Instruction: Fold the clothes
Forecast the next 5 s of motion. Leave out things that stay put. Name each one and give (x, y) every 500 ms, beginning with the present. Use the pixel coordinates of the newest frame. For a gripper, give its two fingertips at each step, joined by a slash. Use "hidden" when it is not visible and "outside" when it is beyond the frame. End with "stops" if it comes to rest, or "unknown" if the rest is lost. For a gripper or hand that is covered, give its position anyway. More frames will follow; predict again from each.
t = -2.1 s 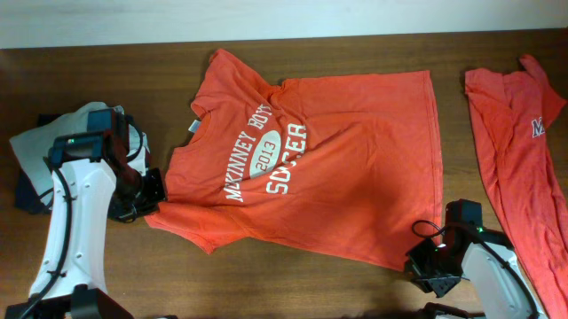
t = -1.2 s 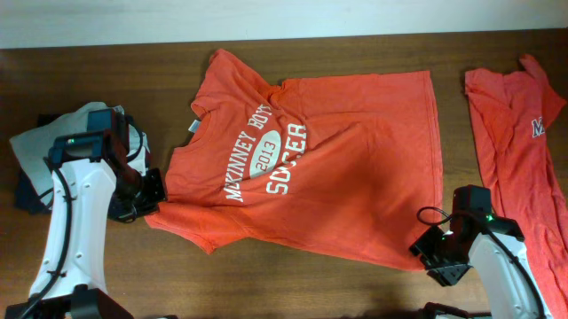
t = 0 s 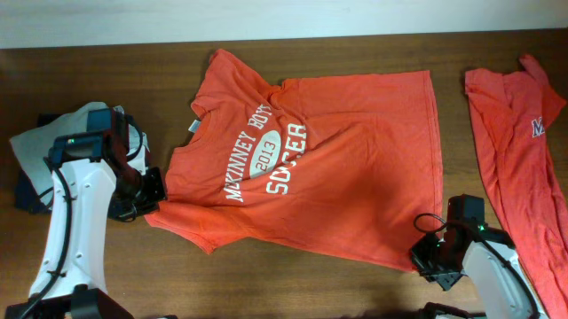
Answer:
orange soccer t-shirt: (313, 162) (312, 161) (313, 152) (313, 143) stops
robot's left gripper: (156, 210)/(157, 210) (156, 213)/(156, 213) (160, 188)/(160, 188) (163, 157)/(163, 157) (176, 159)/(176, 159) (175, 157)/(177, 156) (179, 170)/(186, 168) (211, 201)/(227, 203) (221, 200)/(221, 200) (222, 158)/(222, 158) (234, 137)/(234, 137)
robot's right gripper: (416, 266)/(418, 269) (431, 252)/(431, 252) (433, 214)/(433, 214) (424, 187)/(425, 187) (419, 155)/(438, 172) (412, 163)/(433, 182) stops

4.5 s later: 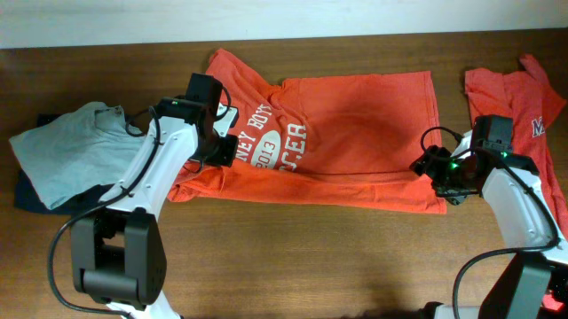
robot's left gripper: (222, 158)/(222, 158) (234, 137)/(234, 137) (231, 138)/(243, 142) (220, 167)/(233, 172) (217, 172)/(231, 178) (222, 164)/(222, 164) (256, 174)/(258, 175) (237, 179)/(248, 185) (220, 181)/(231, 187) (214, 168)/(214, 168) (207, 126)/(223, 132)

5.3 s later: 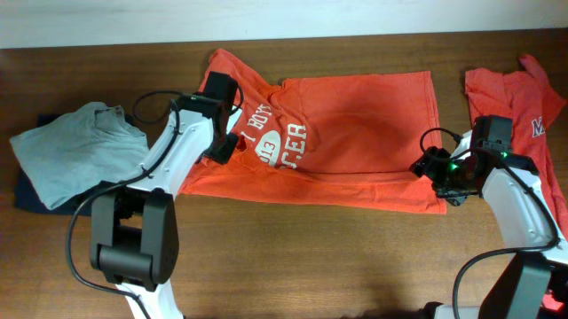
robot's left gripper: (202, 147)/(219, 154) (192, 147)/(207, 153) (196, 149)/(211, 154) (203, 157)/(203, 157) (201, 121)/(201, 121) (200, 109)/(200, 109) (181, 111)/(199, 117) (184, 141)/(202, 145) (184, 147)/(203, 150) stops
robot's right gripper: (411, 168)/(433, 187) (411, 168)/(433, 187) (411, 169)/(433, 188) (411, 169)/(433, 188) (411, 169)/(433, 188) (411, 169)/(433, 188) (411, 170)/(433, 189) (414, 193)/(421, 199) (404, 184)/(405, 184) (399, 170)/(402, 173) (384, 179)/(385, 180)

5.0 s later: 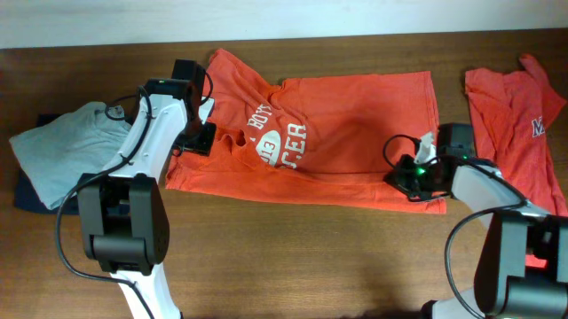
robot's left gripper: (184, 147)/(204, 152) (183, 147)/(204, 152) (183, 147)/(204, 152) (183, 147)/(205, 152) (183, 147)/(205, 152) (176, 155)/(199, 160) (141, 174)/(168, 169) (165, 180)/(183, 177) (174, 181)/(174, 181) (173, 183)/(175, 183) (173, 187)/(173, 187)
robot's right gripper: (385, 178)/(387, 180) (369, 181)/(369, 181) (365, 165)/(365, 165) (350, 192)/(350, 192) (357, 167)/(357, 167) (370, 156)/(376, 157) (392, 158)/(413, 166) (386, 162)/(417, 176) (402, 173)/(430, 192) (423, 188)/(441, 205) (435, 197)/(435, 197)

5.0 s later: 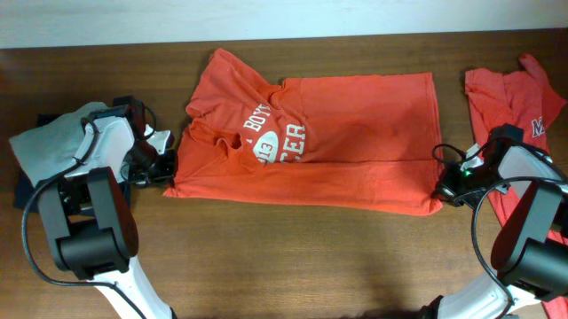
robot's left gripper: (173, 187)/(173, 187) (166, 196)/(174, 195) (150, 169)/(172, 165) (158, 156)/(194, 148) (158, 153)/(189, 146) (173, 142)/(208, 141) (172, 132)/(203, 137) (190, 133)/(207, 138) (199, 147)/(199, 147) (190, 135)/(195, 136) (186, 129)/(207, 132)
robot's right gripper: (435, 197)/(435, 197) (448, 205)/(450, 207) (446, 206)/(472, 226) (431, 192)/(459, 223) (430, 191)/(457, 223) (428, 189)/(450, 217) (433, 161)/(459, 183) (424, 180)/(458, 199) (427, 181)/(460, 201) stops

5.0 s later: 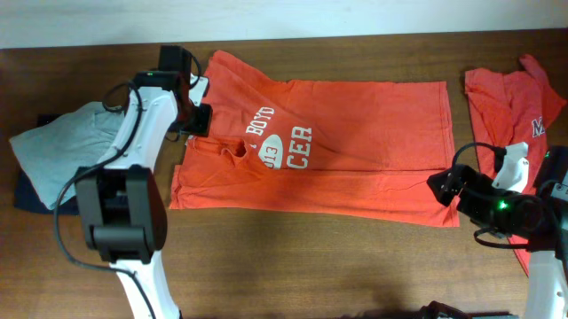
robot's left gripper: (185, 127)/(206, 129) (192, 134)/(205, 136) (196, 134)/(198, 135) (192, 143)/(197, 144) (193, 135)/(204, 137) (196, 141)/(196, 141) (205, 151)/(205, 151) (238, 168)/(238, 168) (240, 191)/(240, 191) (259, 192)/(260, 192) (238, 186)/(250, 190)

